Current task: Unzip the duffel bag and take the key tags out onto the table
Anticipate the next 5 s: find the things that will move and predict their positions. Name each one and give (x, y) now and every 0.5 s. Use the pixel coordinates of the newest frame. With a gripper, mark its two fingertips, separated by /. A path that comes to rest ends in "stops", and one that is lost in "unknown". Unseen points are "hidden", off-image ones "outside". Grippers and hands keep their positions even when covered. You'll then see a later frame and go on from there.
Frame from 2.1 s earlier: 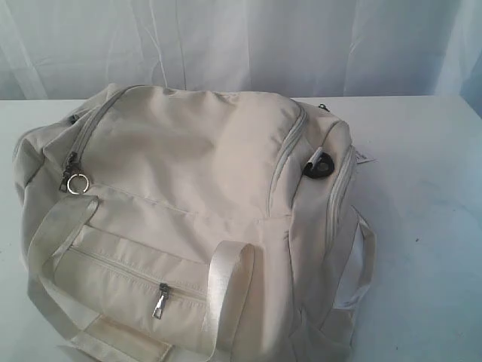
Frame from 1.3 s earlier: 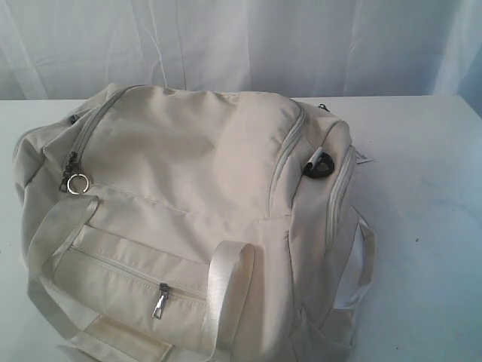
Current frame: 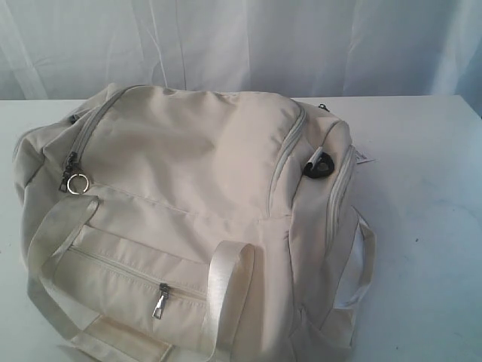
cream duffel bag: (191, 223) (191, 223) (191, 223) (191, 223) (191, 223) (191, 223) (191, 223) (194, 225) (192, 231) (189, 235) (189, 235)
robot's left gripper: outside outside outside outside/(25, 146) outside/(39, 159) (10, 163)/(57, 168) outside/(43, 170) (39, 184)/(46, 184) (31, 209)/(39, 209) (14, 220)/(22, 220) (14, 220)/(22, 220)
robot's right gripper: outside outside outside outside outside outside outside outside (344, 122)/(344, 122) (234, 131)/(234, 131) (164, 147)/(164, 147)

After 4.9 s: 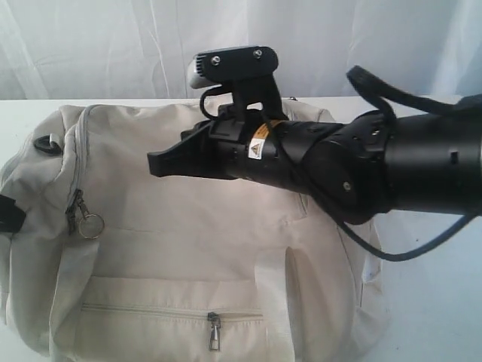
robot's right gripper: (182, 143)/(182, 143) (118, 215)/(118, 215) (52, 231)/(101, 192) (83, 230)/(130, 196) (83, 228)/(131, 206) (74, 223)/(121, 207) (89, 229)/(104, 223) (89, 224)/(93, 222) (92, 207)/(144, 194) (77, 220)/(121, 216) (64, 224)/(102, 219)

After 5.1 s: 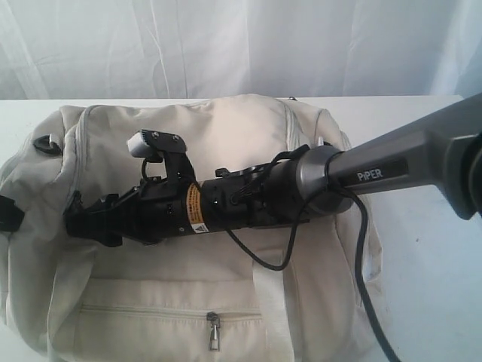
robot's left gripper: (12, 219)/(20, 219) (12, 219)/(20, 219) (12, 219)/(20, 219) (12, 219)/(20, 219) (12, 219)/(20, 219) (12, 219)/(20, 219) (11, 221)/(20, 221) (11, 221)/(20, 221) (13, 216)/(21, 217) (13, 210)/(22, 210) (13, 205)/(21, 205)
robot's right gripper: (62, 227)/(98, 222) (71, 232)/(84, 229) (74, 231)/(85, 229) (78, 223)/(85, 221) (82, 223)/(83, 223) (112, 181)/(113, 180) (89, 100)/(89, 100) (93, 63)/(94, 63) (141, 56)/(141, 56) (171, 48)/(172, 47) (189, 79)/(190, 78)

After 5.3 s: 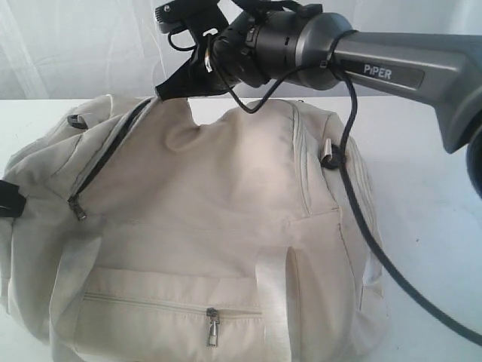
robot's left gripper: (13, 205)/(21, 205) outside/(2, 171) outside (47, 90)/(87, 94) (103, 69)/(132, 66) (111, 102)/(138, 100) (118, 109)/(140, 107) (144, 112)/(147, 112) (129, 89)/(133, 89) (87, 81)/(90, 81) (83, 85)/(86, 84)
robot's right gripper: (204, 80)/(204, 79) (211, 82)/(212, 81) (202, 74)/(203, 73) (191, 71)/(192, 71) (188, 67)/(189, 67) (186, 65)/(187, 64) (185, 63)/(186, 63) (185, 63)/(186, 63) (204, 68)/(205, 68) (222, 73)/(223, 72) (268, 52)/(269, 52)

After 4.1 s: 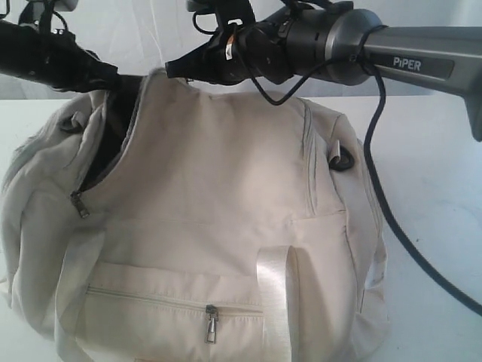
robot's left gripper: (118, 83)/(121, 83) (84, 84)/(87, 83) (83, 85)/(86, 84) (81, 85)/(85, 84) (82, 85)/(85, 84) (83, 85)/(86, 85) (68, 15)/(95, 19) (209, 74)/(215, 109) (248, 83)/(257, 119) (251, 80)/(253, 84) (254, 78)/(256, 82)
robot's right gripper: (209, 68)/(210, 68) (227, 71)/(228, 71) (276, 47)/(277, 47) (296, 49)/(297, 48) (319, 48)/(320, 47) (323, 75)/(324, 75) (312, 65)/(313, 65) (311, 63)/(312, 63) (311, 63)/(312, 62) (316, 74)/(317, 74) (347, 83)/(348, 82)

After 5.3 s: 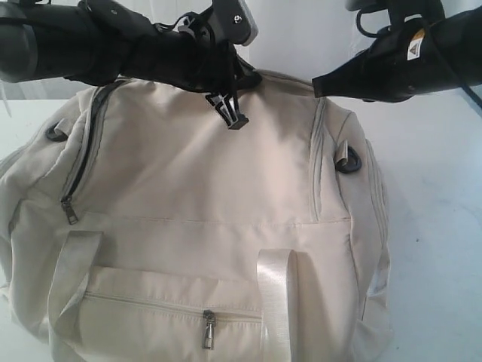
robot's left gripper: (253, 74)/(256, 78) (257, 75)/(260, 79) (235, 58)/(239, 61) (242, 72)/(245, 76) (249, 83)/(251, 86) (249, 84)/(252, 87) (249, 83)/(252, 87) (249, 77)/(251, 80) (245, 70)/(248, 73) stops
robot's right gripper: (356, 86)/(357, 85) (354, 116)/(355, 115) (377, 133)/(377, 133) (329, 88)/(371, 67) (284, 110)/(314, 83) (272, 102)/(300, 73) (285, 97)/(300, 83) (306, 86)/(308, 84) (323, 109)/(324, 108) (319, 165)/(320, 163) (324, 195)/(325, 194)

